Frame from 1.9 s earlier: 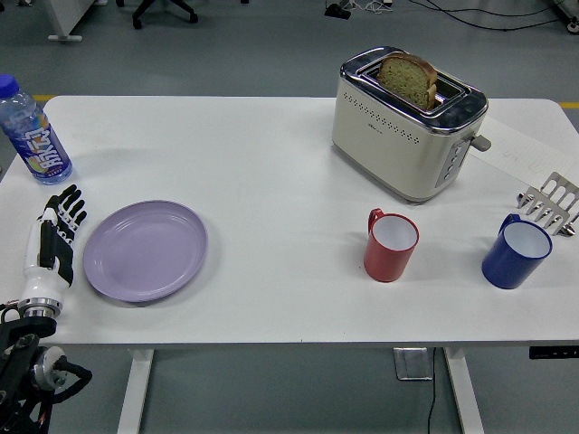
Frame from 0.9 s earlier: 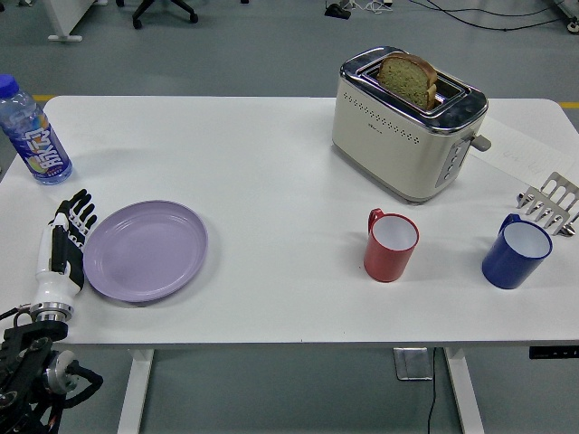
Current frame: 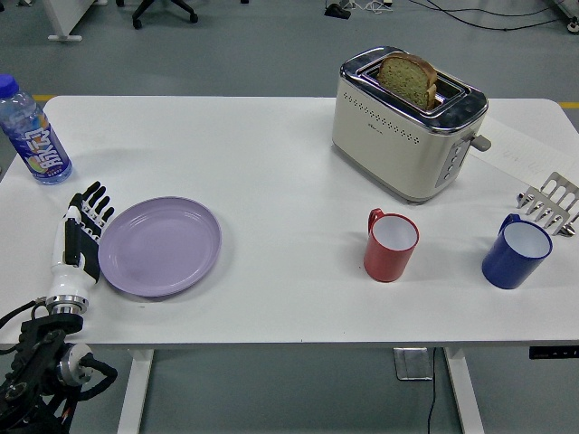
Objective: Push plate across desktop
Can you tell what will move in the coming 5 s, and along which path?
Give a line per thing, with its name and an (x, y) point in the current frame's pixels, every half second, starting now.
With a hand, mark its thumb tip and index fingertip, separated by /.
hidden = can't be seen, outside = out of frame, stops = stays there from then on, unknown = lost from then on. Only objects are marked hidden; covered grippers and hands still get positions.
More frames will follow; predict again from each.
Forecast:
purple plate: (159, 246) (171, 245) (184, 244) (194, 244) (206, 245) (218, 247) (229, 249) (244, 252) (262, 261) (276, 269) (284, 273)
black and white robot hand: (79, 194)/(98, 183) (93, 193)/(112, 181) (108, 188)/(127, 177) (122, 191)/(141, 180) (136, 191)/(156, 181) (151, 192)/(170, 182) (164, 192)/(184, 182) (180, 193)/(201, 183) (202, 197)/(223, 189) (218, 203)/(240, 194) (229, 204)/(250, 196)

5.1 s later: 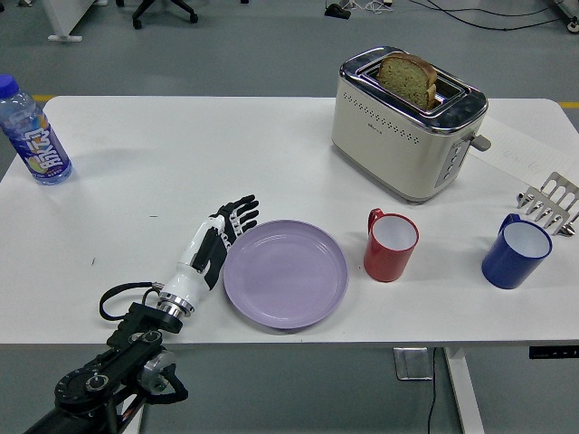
purple plate: (285, 274) (294, 276) (299, 277) stops
black and white robot hand: (231, 204)/(252, 196) (242, 203)/(264, 196) (245, 202)/(268, 195) (238, 195)/(261, 188) (201, 173)/(224, 166) (125, 160)/(149, 153) (34, 165)/(57, 157) (3, 173)/(15, 166) (0, 170)/(18, 162) (1, 169)/(24, 161) (2, 168)/(26, 159)

